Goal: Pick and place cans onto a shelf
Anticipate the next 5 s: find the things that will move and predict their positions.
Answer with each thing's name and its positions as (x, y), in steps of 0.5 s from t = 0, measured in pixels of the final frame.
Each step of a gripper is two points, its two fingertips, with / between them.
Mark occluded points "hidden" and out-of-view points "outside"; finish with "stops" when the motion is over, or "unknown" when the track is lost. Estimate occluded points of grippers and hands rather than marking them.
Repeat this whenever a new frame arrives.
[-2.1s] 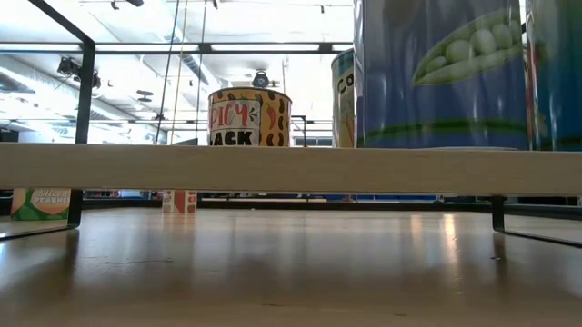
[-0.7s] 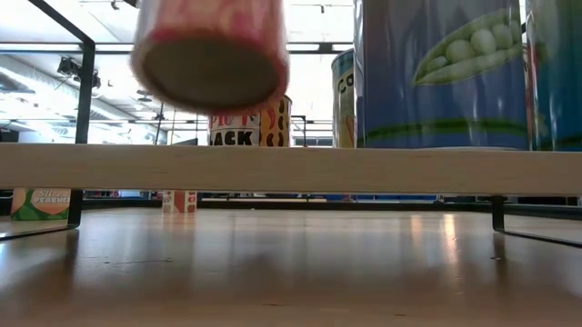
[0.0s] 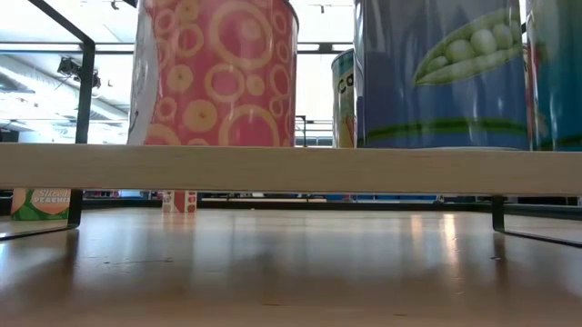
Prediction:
green sliced peaches can: (43, 185) (43, 185) (43, 185) (43, 185) (43, 185) (43, 185) (43, 185) (43, 185) (41, 185) (33, 185) (30, 185)
robot's left gripper: (142, 10)/(141, 7) (141, 11)/(139, 7) (141, 11)/(140, 7) (141, 11)/(140, 6) (141, 11)/(140, 6) (141, 11)/(140, 6) (119, 23)/(117, 7) (79, 125)/(90, 121) (78, 173)/(99, 172) (53, 188)/(75, 188) (36, 187)/(52, 176)
robot's right gripper: outside outside (207, 10)/(206, 22) (202, 26)/(202, 36) outside/(173, 3) outside outside outside outside outside outside

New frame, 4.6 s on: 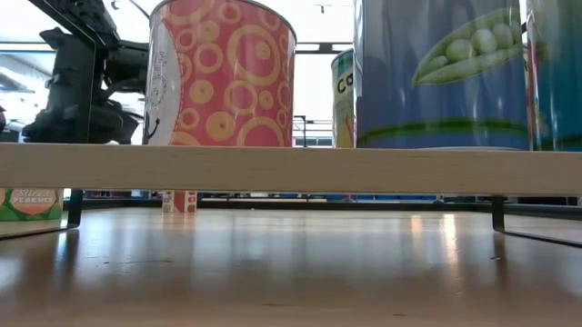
green sliced peaches can: (31, 185) (29, 185) (27, 185) (57, 145) (135, 43) (159, 21) (148, 50) (132, 76) (116, 101) (109, 114) (108, 120)
robot's left gripper: (49, 188)/(71, 186) (36, 187)/(52, 176) (21, 186)/(36, 178) (35, 182)/(43, 181) (128, 48)/(128, 29) (174, 12)/outside (180, 50)/(161, 22) (156, 100)/(125, 81) (151, 99)/(109, 70) (143, 116)/(88, 84) (166, 81)/(112, 37)

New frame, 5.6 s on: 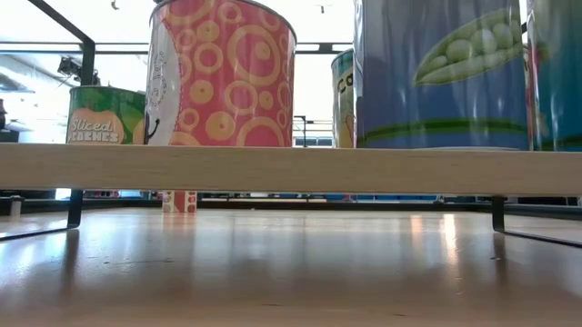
red and pale green tomato can: (180, 191) (180, 191) (180, 191) (181, 191) (186, 191) (184, 191) hidden hidden (137, 14) (77, 8) (46, 43)
robot's left gripper: (188, 30)/(192, 12) (173, 145)/(188, 144) (167, 174)/(184, 175) (176, 189)/(193, 188) (180, 188)/(196, 188) (190, 188)/(193, 188) (183, 154)/(183, 154) (191, 52)/(191, 52) outside outside outside

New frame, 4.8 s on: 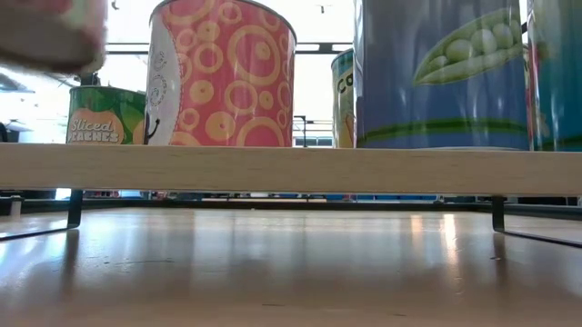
red and pale green tomato can: (44, 16) (49, 82) (43, 83) (36, 85) stops
robot's left gripper: outside outside outside outside outside outside outside outside (189, 17)/(189, 16) (161, 65)/(161, 65) (150, 73)/(150, 73)
robot's right gripper: outside outside outside outside outside outside outside outside outside/(418, 1) (430, 64)/(429, 66) (454, 59)/(452, 61)

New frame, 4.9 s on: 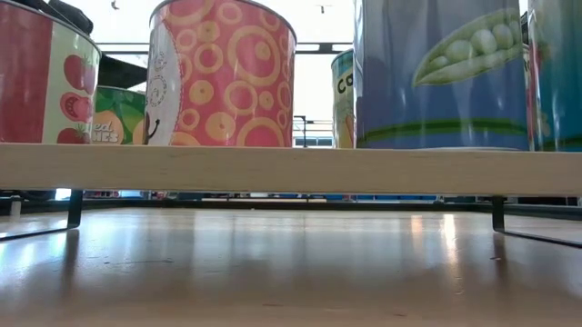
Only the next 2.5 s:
robot's left gripper: (153, 74)/(153, 74) (143, 81)/(142, 81) (139, 88)/(139, 87) stops
robot's right gripper: (450, 69)/(449, 71) (461, 41)/(459, 43) (455, 78)/(453, 80) stops

